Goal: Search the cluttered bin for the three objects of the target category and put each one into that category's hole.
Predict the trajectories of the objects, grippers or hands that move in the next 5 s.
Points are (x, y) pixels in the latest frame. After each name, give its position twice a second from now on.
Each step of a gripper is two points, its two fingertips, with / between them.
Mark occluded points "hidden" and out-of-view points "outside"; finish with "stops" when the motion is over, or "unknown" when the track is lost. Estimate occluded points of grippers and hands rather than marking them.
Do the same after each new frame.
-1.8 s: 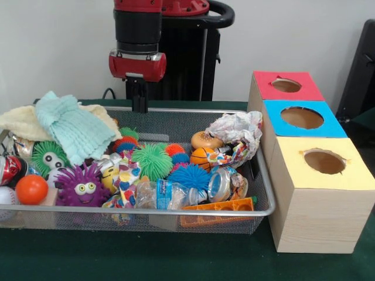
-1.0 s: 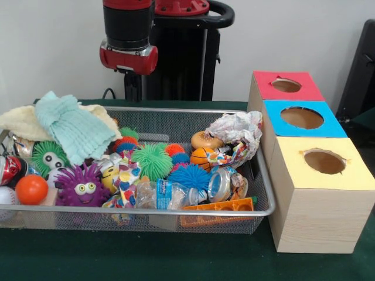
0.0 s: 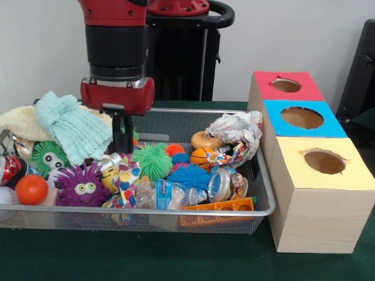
clear plastic water bottle: (168, 196) (168, 196) (168, 196) (168, 196) (168, 196) (168, 196) (168, 196) (168, 196) (169, 195) (173, 195) (189, 196)
gripper: (121, 151)/(121, 151) (134, 153)/(134, 153) (147, 170)/(147, 170) (141, 177)/(141, 177) (121, 173)/(121, 173) (96, 181)/(96, 181) (94, 205)/(94, 205) (100, 212)/(100, 212) (114, 214)/(114, 214) (127, 212)/(127, 212) (148, 206)/(148, 206)

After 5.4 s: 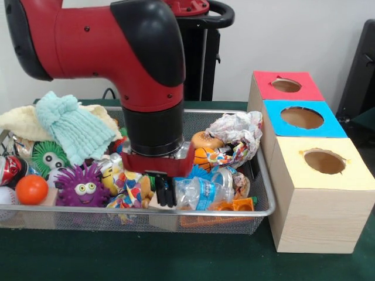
clear plastic water bottle: (202, 194) (213, 193) (212, 194) (209, 195) stops
gripper: (165, 204)/(165, 204) (175, 204)/(175, 204) (176, 205)/(176, 205) (168, 201)/(168, 201) (156, 199)/(156, 199) (154, 200)/(148, 199) (160, 201)/(137, 197) (159, 202)/(136, 198) (147, 188)/(124, 183) (148, 149)/(125, 144) (144, 134)/(122, 130)

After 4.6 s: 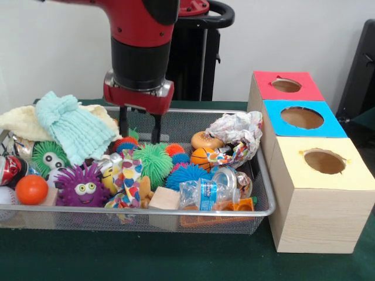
crumpled polka-dot paper: (126, 185) (126, 185) (126, 185) (126, 185) (126, 185) (127, 185) (130, 186) (121, 184) (112, 183) (110, 184) (108, 185)
gripper: (148, 138)/(125, 134) (143, 139)/(120, 135) (135, 166)/(110, 166) (142, 173)/(117, 173) (147, 175)/(123, 175) (163, 178)/(139, 179) (167, 178)/(145, 178) (146, 176)/(124, 174) (128, 171)/(106, 168) (121, 170)/(99, 167) (109, 171)/(109, 171)

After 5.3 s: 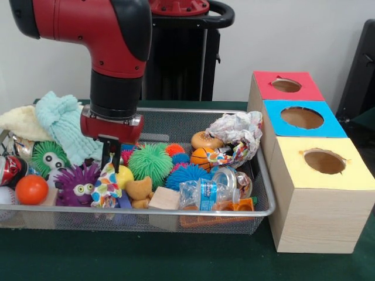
crumpled polka-dot paper: (107, 185) (101, 175) (98, 143) (81, 116) (79, 114) (88, 117) stops
gripper: (108, 171)/(108, 171) (104, 161)/(104, 161) (104, 124)/(104, 124) (91, 99)/(91, 99) (93, 95)/(74, 89) (104, 88)/(86, 82) (111, 96)/(93, 93) (121, 109)/(100, 110) (162, 115)/(140, 117) (193, 136)/(171, 137) (163, 147)/(142, 146)

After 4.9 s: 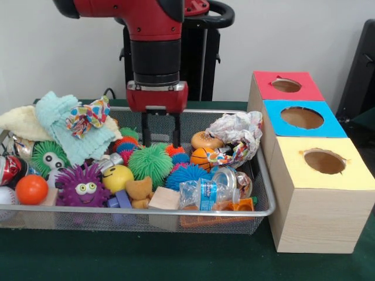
small brown teddy bear: (141, 193) (141, 193) (141, 193) (141, 193) (140, 193) (139, 193) (138, 194) (136, 195) stops
gripper: (169, 146)/(148, 145) (148, 146)/(127, 144) (147, 150)/(127, 148) (152, 158)/(132, 156) (151, 171)/(131, 169) (153, 174)/(133, 172) (156, 175)/(136, 173) (159, 181)/(138, 180) (151, 187)/(131, 185) (146, 189)/(126, 187) (144, 193)/(124, 191)

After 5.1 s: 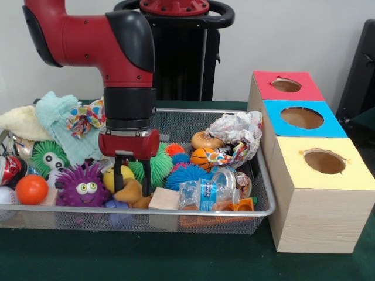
small brown teddy bear: (132, 195) (136, 197) (137, 197) (142, 185) (162, 144) (164, 129) (160, 135) (171, 152) (181, 149) (178, 131) (189, 127)
gripper: (142, 194)/(122, 192) (133, 196)/(125, 195) (129, 197)/(129, 197) (131, 187)/(131, 187) (155, 144)/(155, 144) (155, 122)/(155, 122) (151, 134)/(151, 134) (174, 155)/(174, 155) (182, 151)/(182, 151) (177, 132)/(177, 132) (194, 131)/(194, 131)

